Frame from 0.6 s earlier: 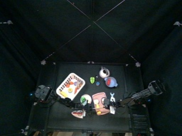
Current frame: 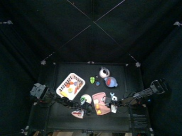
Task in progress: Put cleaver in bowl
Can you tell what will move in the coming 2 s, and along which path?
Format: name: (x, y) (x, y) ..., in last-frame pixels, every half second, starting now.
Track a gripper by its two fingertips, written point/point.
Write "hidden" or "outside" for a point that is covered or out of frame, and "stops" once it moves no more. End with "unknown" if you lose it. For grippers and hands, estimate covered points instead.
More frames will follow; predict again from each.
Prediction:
pink toy cleaver: (102, 104) (106, 91) (113, 82) stops
left gripper: (92, 105)/(90, 113) (88, 104)/(86, 112) stops
right gripper: (105, 106)/(105, 104) (109, 94)/(110, 92) (115, 85)/(116, 84) stops

